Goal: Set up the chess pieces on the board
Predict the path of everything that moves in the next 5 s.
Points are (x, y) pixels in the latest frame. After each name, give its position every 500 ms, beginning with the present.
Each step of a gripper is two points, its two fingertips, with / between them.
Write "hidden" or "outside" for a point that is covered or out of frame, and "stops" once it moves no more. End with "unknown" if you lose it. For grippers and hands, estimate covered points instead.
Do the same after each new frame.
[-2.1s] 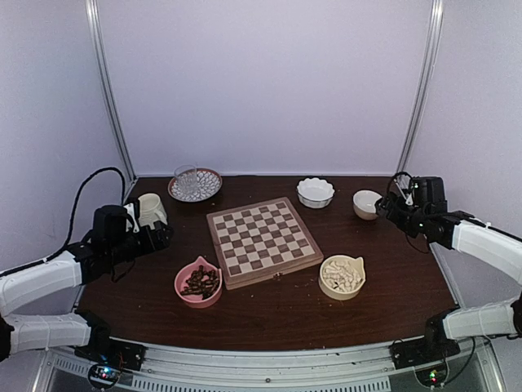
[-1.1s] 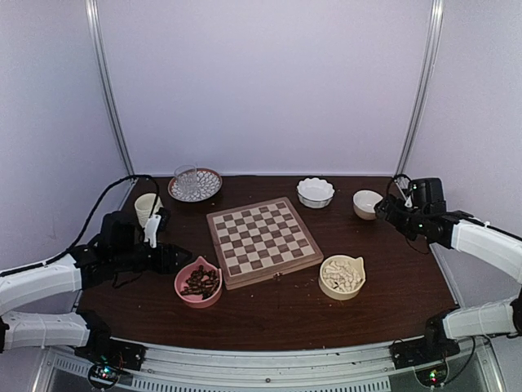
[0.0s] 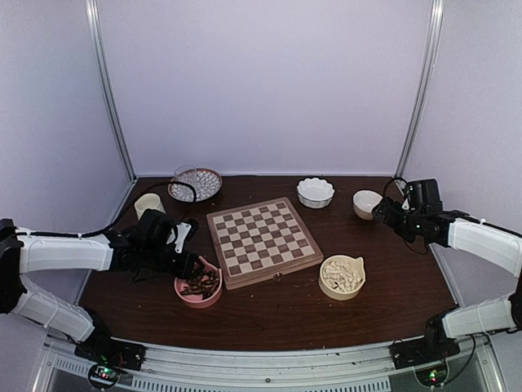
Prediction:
robot's left gripper: (194, 264)/(204, 268) (195, 263)/(203, 267) (197, 264)/(204, 268) (201, 265)/(207, 269) (199, 260)/(202, 262) (195, 256)/(198, 257) (203, 241)/(206, 242) (212, 225)/(214, 225) (225, 222)/(227, 222) (223, 225)/(226, 225) (221, 220)/(223, 221)
robot's right gripper: (373, 210)/(395, 226) (374, 210)/(397, 227) (375, 210)/(398, 227) (375, 210)/(398, 227) (374, 210)/(397, 227) (365, 206)/(386, 219) (361, 202)/(383, 214) stops

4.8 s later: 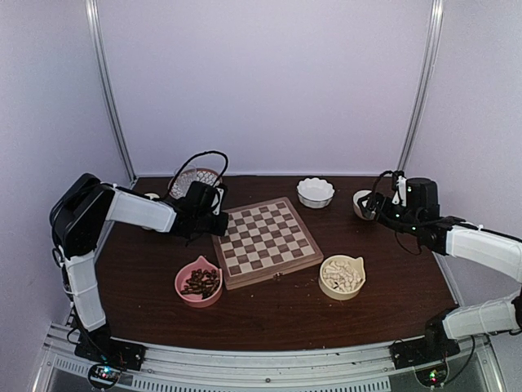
robot's left gripper: (223, 221)/(225, 222) (221, 220)/(225, 221) (217, 222)/(227, 224) (218, 216)/(228, 219) (217, 227)/(225, 229) (217, 225)/(223, 226) (218, 224)/(224, 226) (219, 224)/(227, 226) (213, 223)/(227, 227) (194, 237)/(206, 241) (183, 266)/(191, 270)

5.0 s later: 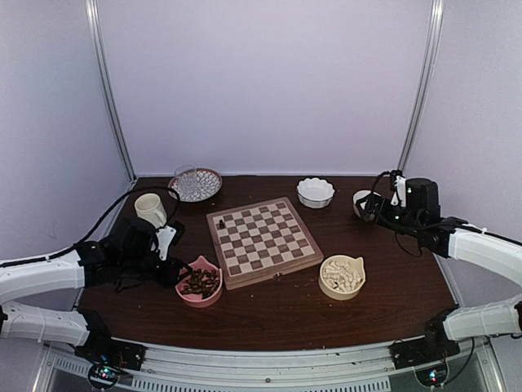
tall dark chess piece: (190, 292) (190, 292) (190, 292) (190, 292) (190, 292) (190, 292) (189, 288) (194, 274) (211, 247) (225, 234) (230, 246)
robot's left gripper: (184, 267)/(192, 271) (187, 277)/(197, 283) (189, 275)/(202, 283) (192, 277)/(203, 283) (189, 280)/(200, 286) (191, 284)/(197, 288) (192, 282)/(194, 284) (189, 275)/(192, 277) (207, 248)/(210, 249) (227, 231)/(230, 232) (227, 251)/(230, 252)
robot's right gripper: (356, 203)/(379, 212) (353, 204)/(376, 213) (352, 204)/(375, 212) (352, 204)/(375, 212) (352, 204)/(375, 212) (352, 204)/(375, 212) (352, 204)/(375, 212) (352, 204)/(375, 212) (351, 204)/(374, 212) (348, 205)/(371, 213) (302, 222)/(328, 211)

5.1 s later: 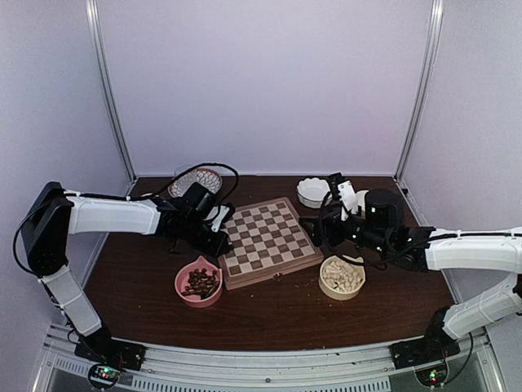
tall dark chess piece: (231, 249) (240, 254) (245, 258) hidden hidden (258, 248) (250, 248) (247, 249) (246, 248) (242, 236) (235, 219)
robot's left gripper: (226, 249)/(229, 251) (235, 251)/(238, 252) (247, 259)/(249, 260) (254, 264)/(256, 265) (249, 262)/(257, 265) (237, 245)/(246, 251) (241, 244)/(249, 249) (245, 244)/(249, 247) (246, 247)/(248, 248) (242, 248)/(244, 249) (228, 217)/(231, 217)
robot's right gripper: (299, 221)/(326, 208) (262, 261)/(273, 236) (258, 269)/(265, 246) (256, 269)/(260, 255) (258, 263)/(259, 258) (263, 252)/(265, 248) (253, 252)/(255, 249) (246, 259)/(248, 255) (245, 257)/(247, 254) (243, 261)/(253, 248) (259, 245)/(272, 233)

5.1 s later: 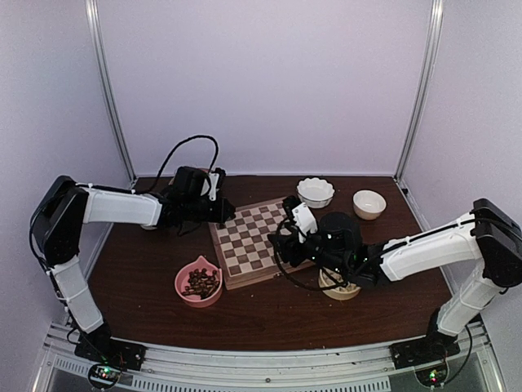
robot's left gripper: (231, 210)/(234, 210) (241, 197)/(244, 198) (238, 207)/(241, 208) (238, 210)/(241, 211) (232, 209)/(245, 214) (234, 206)/(249, 210) (234, 196)/(242, 197) (222, 195)/(222, 195) (219, 196)/(219, 196) (215, 206)/(215, 206) (217, 207)/(217, 207)
robot's right gripper: (268, 238)/(284, 227) (277, 241)/(294, 231) (277, 243)/(294, 233) (277, 243)/(294, 233) (275, 244)/(292, 234) (274, 247)/(290, 236) (273, 249)/(289, 238) (274, 244)/(290, 234) (293, 226)/(306, 223) (307, 231)/(316, 229) (315, 229)/(315, 229)

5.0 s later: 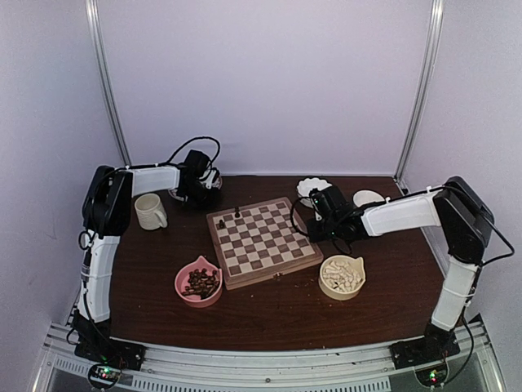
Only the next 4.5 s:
dark chess pawn: (222, 225) (222, 225) (218, 233) (217, 248) (218, 253) stops
tall dark chess piece: (237, 212) (237, 212) (233, 220) (229, 232) (229, 236) stops
wooden chessboard: (263, 240) (263, 241) (260, 248) (261, 258) stops
robot's left gripper: (216, 207)/(216, 207) (219, 211)/(219, 211) (217, 219)/(217, 219) (226, 228)/(226, 228) (223, 230)/(223, 230) (201, 205)/(207, 206) (186, 256)/(196, 261) (191, 266)/(202, 276) (192, 283)/(201, 292) (193, 292)/(196, 294)
robot's right gripper: (315, 228)/(315, 228) (313, 238)/(313, 238) (312, 241)/(312, 241) (312, 240)/(312, 240) (315, 235)/(315, 235) (315, 232)/(315, 232) (304, 235)/(306, 234) (288, 241)/(291, 240) (290, 232)/(294, 231) (291, 233)/(295, 231)

